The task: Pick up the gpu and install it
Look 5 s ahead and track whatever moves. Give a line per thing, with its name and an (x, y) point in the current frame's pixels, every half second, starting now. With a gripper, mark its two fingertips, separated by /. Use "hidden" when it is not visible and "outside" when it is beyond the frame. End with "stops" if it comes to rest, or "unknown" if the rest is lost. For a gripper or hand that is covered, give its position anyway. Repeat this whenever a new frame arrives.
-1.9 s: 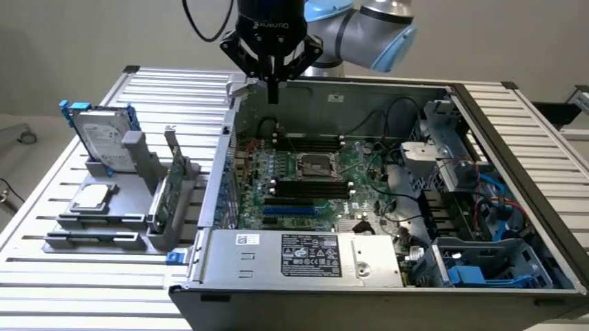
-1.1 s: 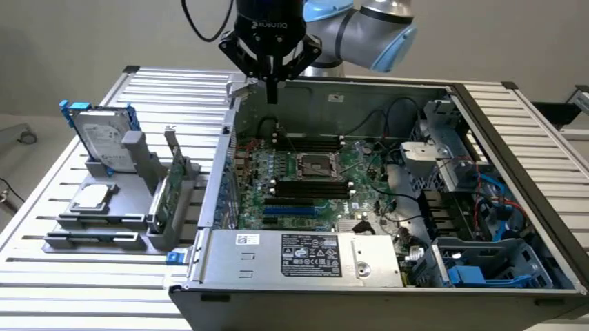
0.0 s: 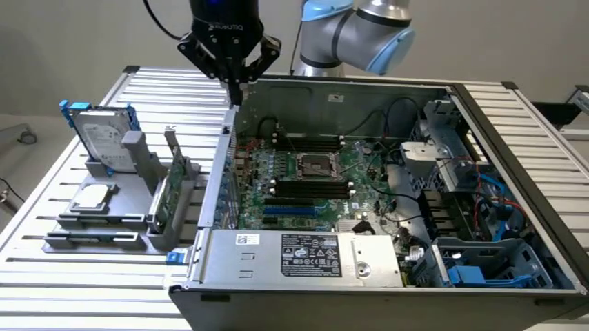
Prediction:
gripper: (237, 100)/(237, 100) (221, 102)/(221, 102) (205, 103)/(205, 103) (189, 105)/(188, 105) (173, 107)/(173, 107) (157, 108)/(157, 108) (147, 110)/(147, 110) stops

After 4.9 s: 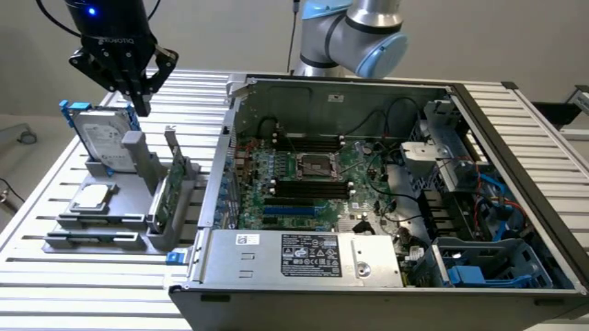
gripper: (144, 113)/(144, 113) (144, 113)/(144, 113) (146, 113)/(143, 113) (152, 113)/(136, 112) (153, 116)/(134, 116) (152, 125)/(133, 125) (150, 136)/(132, 136) (151, 145)/(132, 145) (155, 150)/(136, 150) (159, 155)/(141, 155) (161, 159)/(143, 159)

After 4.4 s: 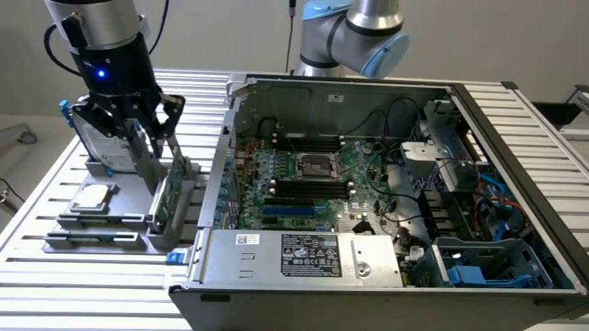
gripper: (159, 154)/(140, 154) (161, 158)/(143, 158) (163, 163)/(145, 163) (165, 167)/(147, 167) (166, 171)/(149, 171) (168, 175)/(150, 176) (169, 179)/(152, 180) (170, 183)/(153, 183) stops

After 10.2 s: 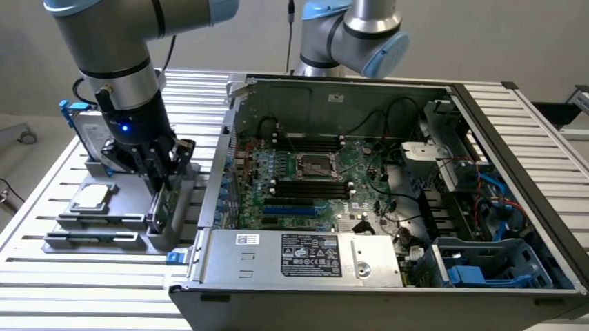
green graphics card: (168, 188) (166, 186) (165, 183) (163, 178) (159, 171) (156, 164) (154, 154) (156, 144) (165, 134) (175, 122) (187, 109)
gripper: (169, 186)/(159, 186) (169, 183)/(158, 183) (167, 178)/(157, 178) (165, 173)/(155, 172) (162, 164)/(151, 164) (158, 154)/(147, 154) (155, 143)/(143, 143) (159, 132)/(147, 131) (169, 119)/(156, 119) (181, 106)/(167, 106) (193, 92)/(179, 91)

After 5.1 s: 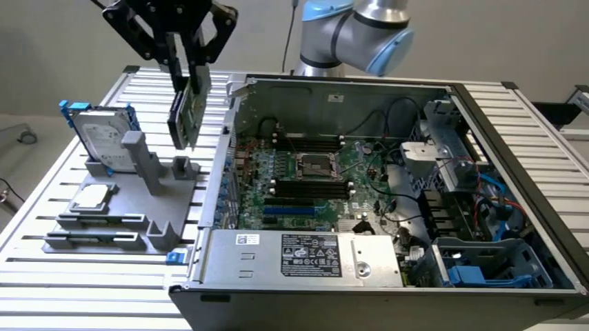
green graphics card: (190, 107) (205, 101) (221, 99) (238, 101) (258, 107) (278, 112) (297, 118) (315, 123) (328, 129) (331, 133) (330, 136)
gripper: (196, 89)/(182, 88) (210, 77)/(196, 76) (228, 76)/(214, 76) (247, 78)/(233, 77) (266, 84)/(252, 83) (284, 91)/(270, 90) (301, 97)/(288, 97) (318, 104)/(305, 103) (332, 109)/(320, 109) (334, 115)/(321, 114) (333, 120)/(321, 119)

